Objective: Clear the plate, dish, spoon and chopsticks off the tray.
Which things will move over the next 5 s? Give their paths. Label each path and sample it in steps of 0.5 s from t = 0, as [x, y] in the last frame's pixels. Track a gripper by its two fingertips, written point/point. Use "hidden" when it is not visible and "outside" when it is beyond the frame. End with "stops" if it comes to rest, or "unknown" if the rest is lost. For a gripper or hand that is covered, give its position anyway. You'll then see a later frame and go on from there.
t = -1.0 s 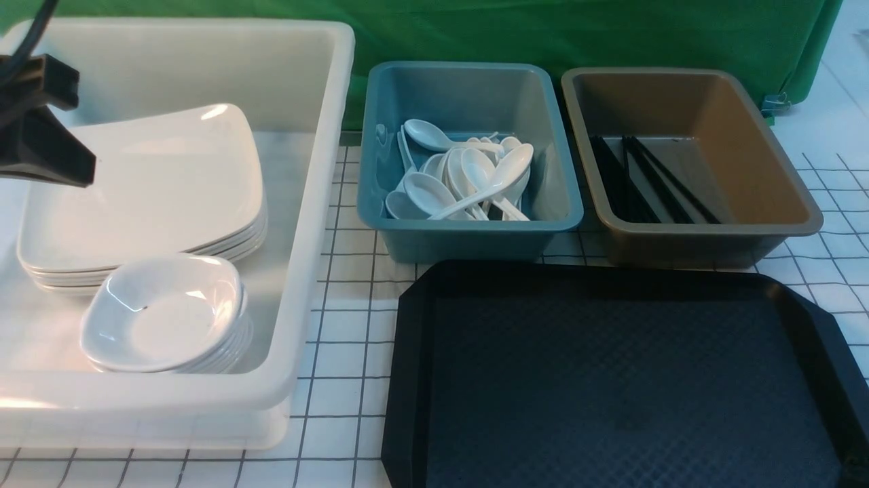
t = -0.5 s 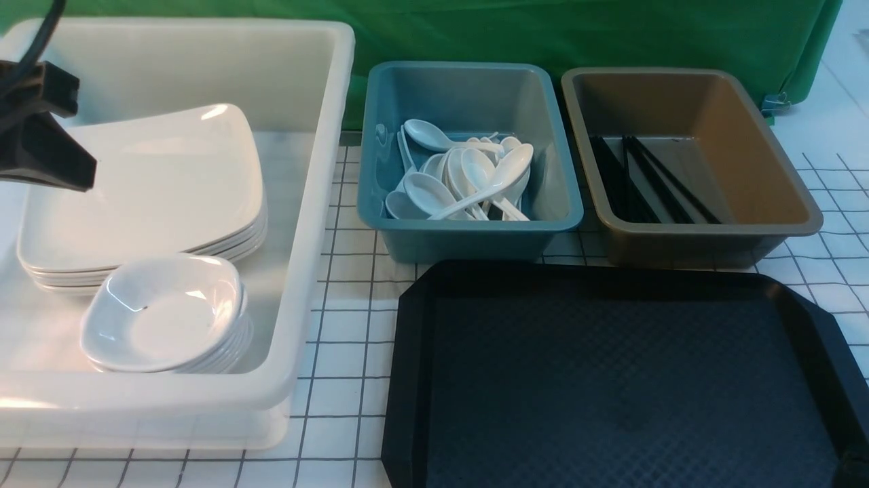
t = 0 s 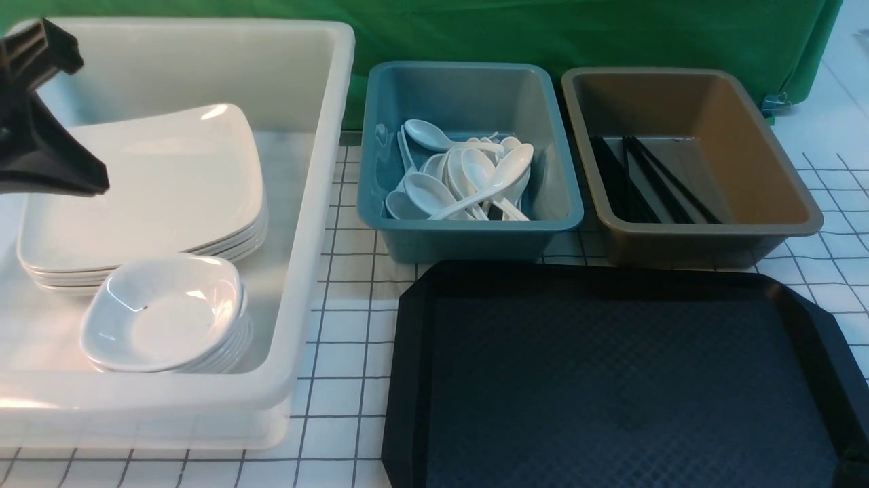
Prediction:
robot's left gripper: [92, 177]/[94, 176] [93, 177]/[94, 176] [81, 182]/[83, 182] [27, 164]/[29, 163] [6, 204]/[8, 204] [51, 233]/[53, 233] outside outside outside outside outside
robot's right gripper: [855, 473]/[859, 458] [835, 482]/[842, 467] outside outside outside outside outside outside outside stops

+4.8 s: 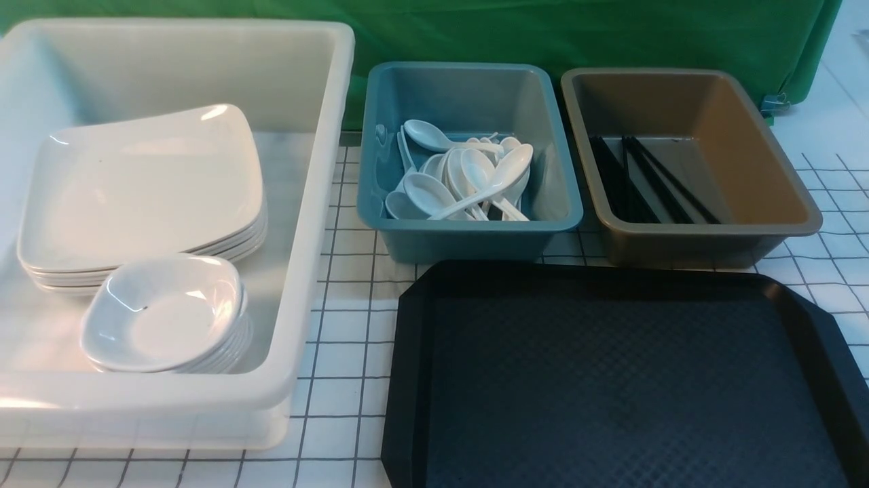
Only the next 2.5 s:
robot's left gripper: outside [15, 409]/[17, 409] outside [5, 433]/[9, 433] stops

